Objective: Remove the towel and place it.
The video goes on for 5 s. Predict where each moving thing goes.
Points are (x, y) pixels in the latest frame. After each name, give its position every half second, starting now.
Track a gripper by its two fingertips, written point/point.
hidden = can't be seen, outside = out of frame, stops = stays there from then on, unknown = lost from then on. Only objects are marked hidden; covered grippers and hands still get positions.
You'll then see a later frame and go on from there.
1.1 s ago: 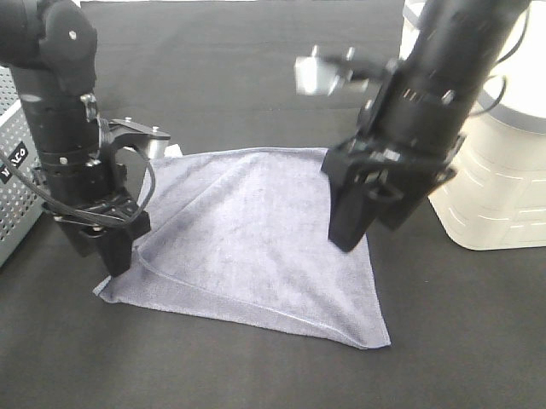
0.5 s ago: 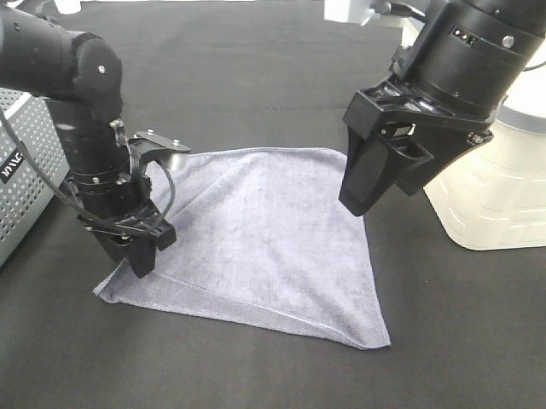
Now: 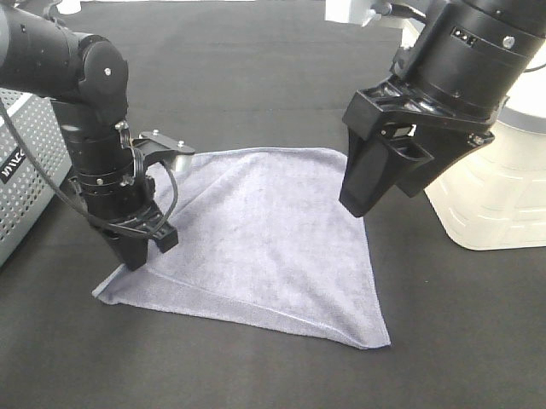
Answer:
lavender-gray towel: (252, 241) (248, 246) (246, 251) (244, 255) stops
left gripper: (136, 269)/(129, 265) (104, 294)/(102, 290) (108, 331)/(105, 326) (136, 345)/(131, 340) (195, 325)/(196, 319) (223, 339)/(248, 334) (232, 363)/(260, 360) (247, 334)/(278, 328) (253, 268)/(279, 261) (185, 126)/(191, 120) (88, 41)/(94, 37)
right gripper: (353, 214)/(409, 195) (354, 215)/(409, 196) (355, 216)/(409, 196) (355, 219)/(411, 199) (360, 224)/(419, 206) (370, 219)/(433, 204) (385, 202)/(451, 187) (392, 195)/(459, 181) (398, 181)/(467, 170) (421, 134)/(498, 127) (484, 77)/(539, 71)

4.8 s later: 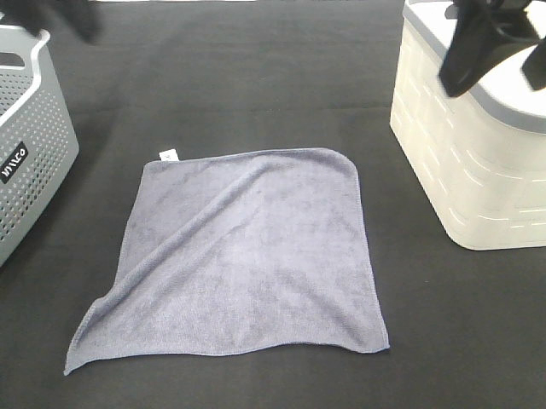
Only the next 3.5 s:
right gripper: (450, 94)/(535, 88) (536, 51)/(544, 47) outside outside outside outside outside outside

